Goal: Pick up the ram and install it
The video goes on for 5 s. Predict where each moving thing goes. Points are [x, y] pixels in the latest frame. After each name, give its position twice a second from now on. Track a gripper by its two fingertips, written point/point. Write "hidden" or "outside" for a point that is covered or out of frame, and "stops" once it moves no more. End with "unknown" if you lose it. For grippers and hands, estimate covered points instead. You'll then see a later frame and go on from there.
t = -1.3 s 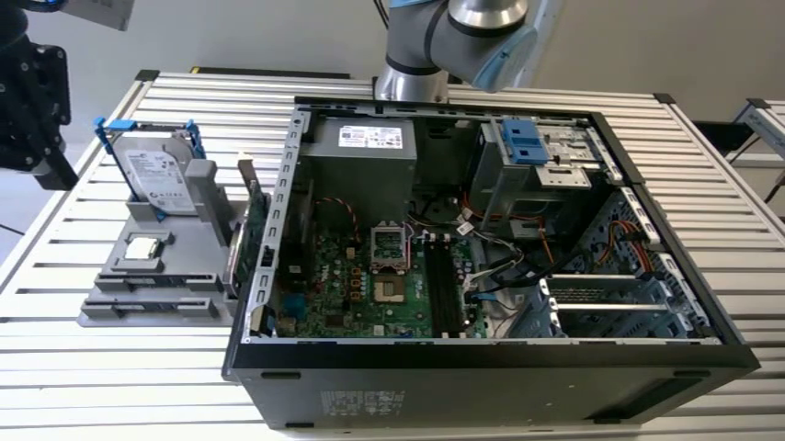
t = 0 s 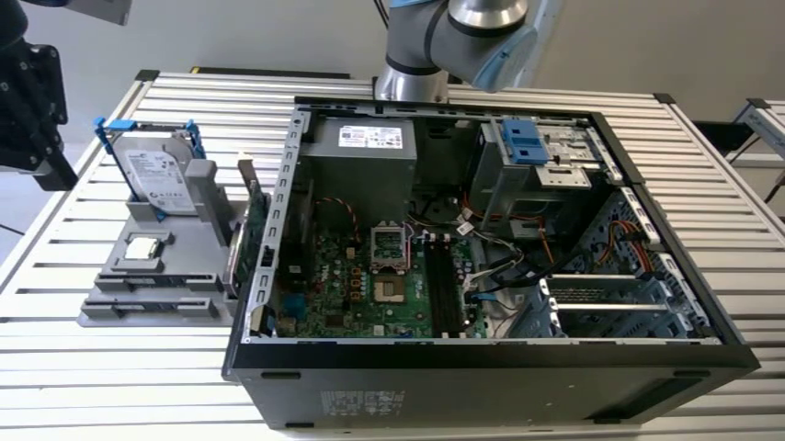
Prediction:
gripper: [62, 186]/[62, 186] [74, 140]/[32, 214] [74, 140]/[32, 214] [75, 140]/[33, 214] [76, 141]/[33, 215] [79, 144]/[35, 218] [83, 148]/[39, 222] [86, 152]/[42, 226] [89, 156]/[46, 230] [93, 160]/[50, 233] [96, 163]/[53, 236]

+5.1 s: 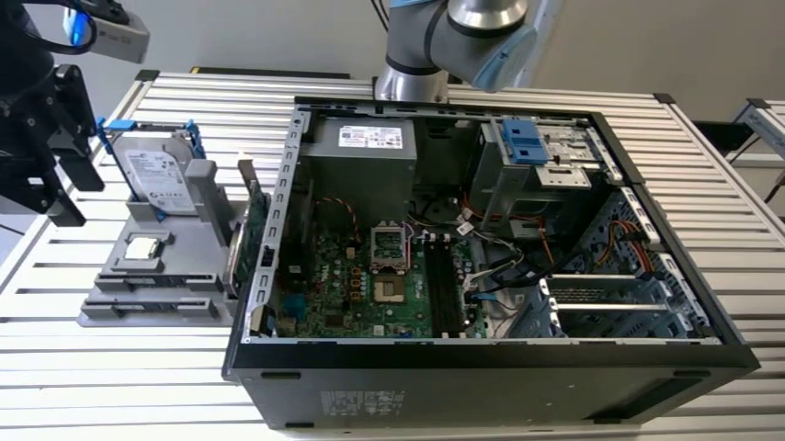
gripper: [96, 163]/[54, 236] [96, 164]/[54, 237] [97, 165]/[55, 238] [98, 167]/[57, 240] [100, 170]/[59, 243] [102, 173]/[62, 246] [104, 176]/[65, 249] [107, 179]/[69, 252] [110, 183]/[72, 255] [111, 186]/[74, 257] [113, 189]/[76, 260]

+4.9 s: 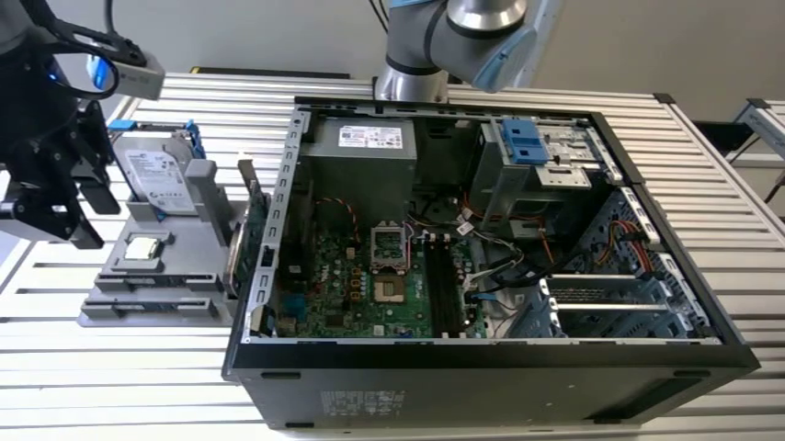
gripper: [113, 188]/[76, 260] [114, 192]/[77, 263] [115, 195]/[78, 266] [117, 198]/[81, 268] [119, 200]/[83, 270] [121, 202]/[86, 272] [123, 204]/[88, 274] [124, 207]/[90, 276] [126, 209]/[93, 279] [128, 212]/[95, 281] [129, 215]/[97, 284]

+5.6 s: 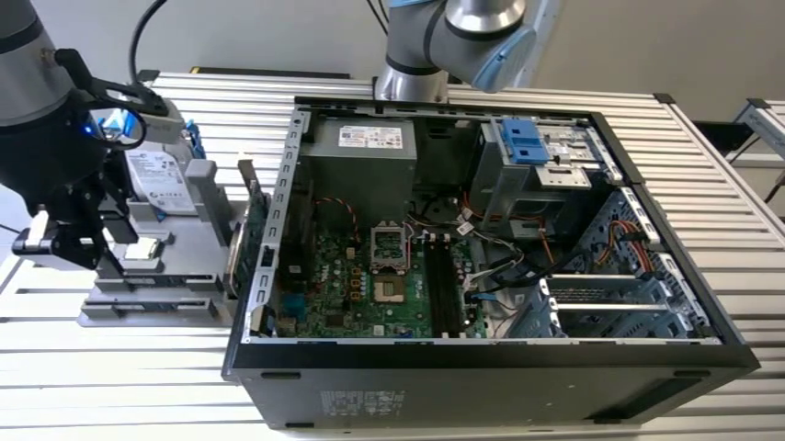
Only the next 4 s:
gripper: [131, 219]/[99, 287] [133, 221]/[101, 289] [134, 224]/[103, 292] [136, 227]/[104, 294] [136, 227]/[105, 295] [137, 228]/[106, 295] [137, 229]/[106, 297] [139, 232]/[108, 299] [141, 237]/[112, 304]

